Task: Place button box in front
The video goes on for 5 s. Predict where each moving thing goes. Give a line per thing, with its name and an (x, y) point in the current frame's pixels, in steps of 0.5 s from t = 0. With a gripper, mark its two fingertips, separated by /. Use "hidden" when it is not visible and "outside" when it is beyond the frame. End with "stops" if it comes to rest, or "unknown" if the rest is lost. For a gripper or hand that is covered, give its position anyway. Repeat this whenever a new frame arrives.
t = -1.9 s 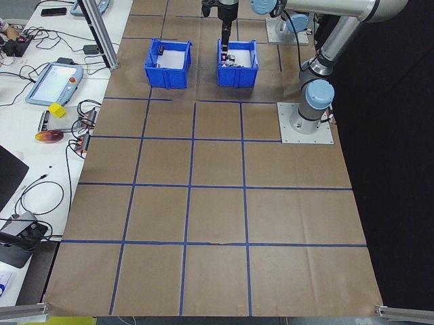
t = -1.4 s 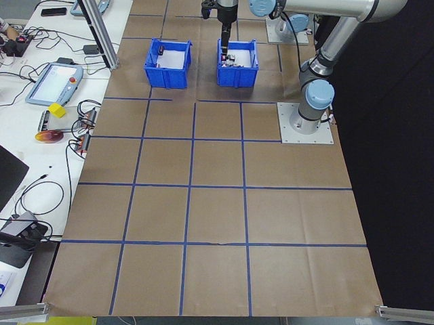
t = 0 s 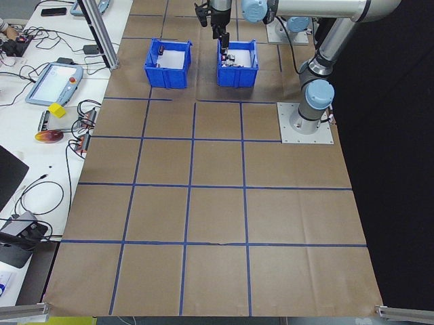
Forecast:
blue bin with many buttons: (237, 64) (237, 64) (237, 64) (237, 64) (237, 64) (237, 64) (237, 64) (231, 61) (225, 58) (207, 60) (187, 64)
blue bin with few buttons: (168, 64) (168, 64) (168, 64) (168, 64) (168, 64) (168, 64) (168, 64) (164, 52) (160, 40) (167, 23) (175, 9)
left gripper: outside (176, 17)/(194, 20) (176, 29)/(194, 30) (175, 41)/(193, 42) (176, 53)/(193, 53) (179, 56)/(191, 57) (183, 60)/(190, 61) (179, 46)/(186, 47) (175, 31)/(181, 33) outside outside
right gripper: (220, 46)/(224, 55) (229, 39)/(244, 46) (237, 43)/(253, 49) (244, 48)/(260, 52) (250, 53)/(265, 56) (251, 56)/(263, 58) (252, 58)/(260, 60) (247, 53)/(253, 55) (241, 47)/(247, 49) (224, 50)/(229, 52) (205, 53)/(211, 55)

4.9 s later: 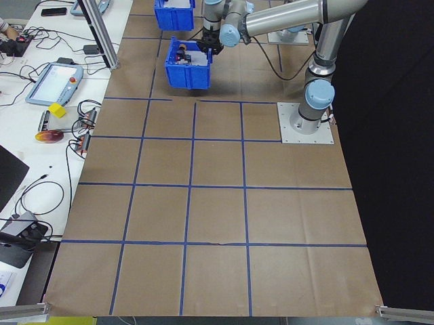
blue bin with many buttons: (189, 64) (180, 61) (171, 58) (164, 56) (165, 59) (165, 61) stops
blue bin with few buttons: (175, 9) hidden hidden hidden hidden (206, 1) (211, 9) (218, 18) (222, 28) (226, 38) (226, 44)
right gripper: (206, 53)/(212, 56) (196, 51)/(203, 53) (187, 48)/(193, 50) (179, 46)/(186, 48) (176, 47)/(186, 49) (173, 49)/(186, 50) (182, 41)/(194, 46) (193, 31)/(203, 41) (206, 30)/(212, 39) (219, 30)/(220, 38) (221, 32)/(222, 40)

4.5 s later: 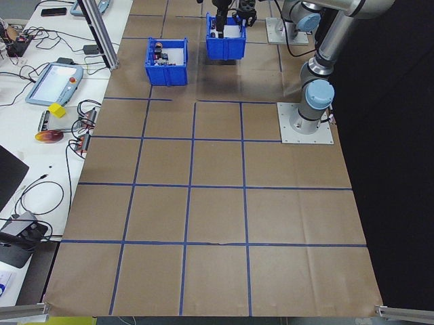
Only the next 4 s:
blue bin with few buttons: (226, 38) (226, 44) (227, 50) (227, 56) stops
left gripper: (241, 27)/(246, 27) (241, 34)/(247, 34) (241, 41)/(247, 41) (241, 47)/(248, 47) outside outside outside outside outside

